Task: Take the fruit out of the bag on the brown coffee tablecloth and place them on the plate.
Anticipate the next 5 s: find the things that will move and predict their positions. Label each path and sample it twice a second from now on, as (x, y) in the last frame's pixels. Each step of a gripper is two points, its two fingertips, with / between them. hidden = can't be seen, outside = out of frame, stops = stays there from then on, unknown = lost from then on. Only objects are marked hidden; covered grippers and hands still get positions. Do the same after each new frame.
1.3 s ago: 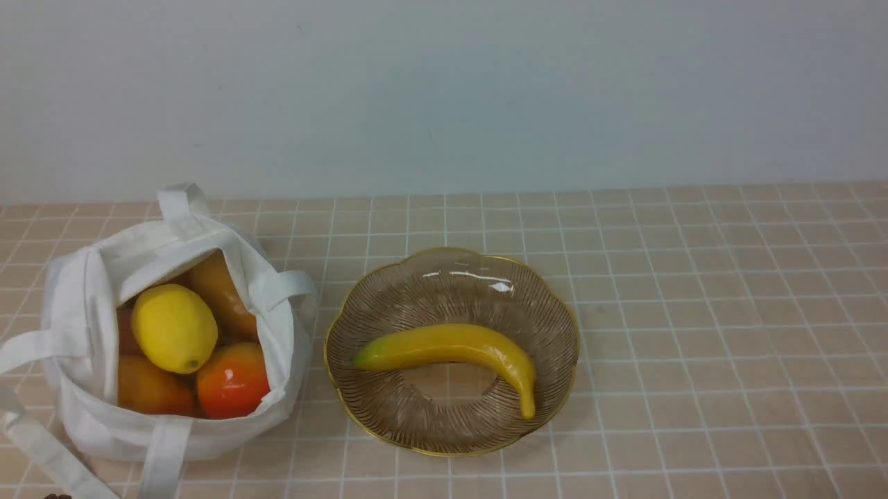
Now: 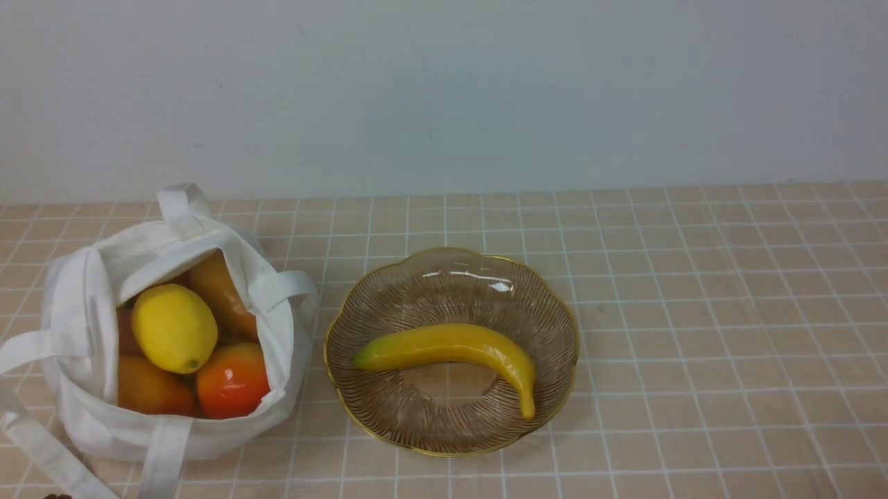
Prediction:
yellow lemon: (173, 328) (173, 328) (173, 328) (173, 328) (173, 328) (173, 328) (176, 333) (116, 323) (197, 311) (332, 332) (449, 354)
robot's left gripper: outside outside (65, 425)/(65, 425) (149, 384)/(149, 384) (155, 327)/(171, 325) (120, 319)/(201, 313) (144, 334)/(212, 329) (86, 317)/(165, 312) (131, 317)/(207, 308) (309, 361)/(368, 361) (430, 338)/(483, 358)

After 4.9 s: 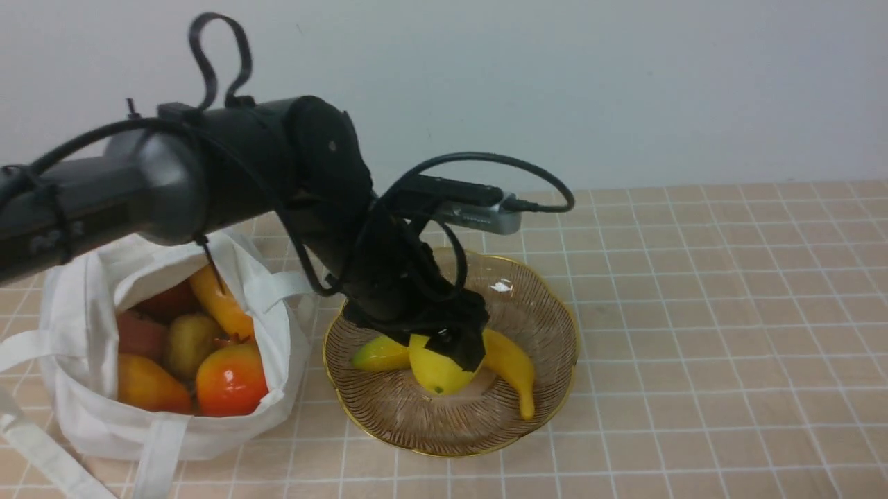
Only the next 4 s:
yellow lemon: (444, 355) (460, 355) stops
yellow banana: (458, 352) (460, 333) (463, 317) stops
robot's left gripper: (414, 342)/(468, 362) (432, 337)/(490, 360) (409, 247)/(431, 259) (285, 173)/(285, 173) (210, 369)/(210, 369) (210, 490)/(210, 490) (117, 496)/(117, 496) outside outside

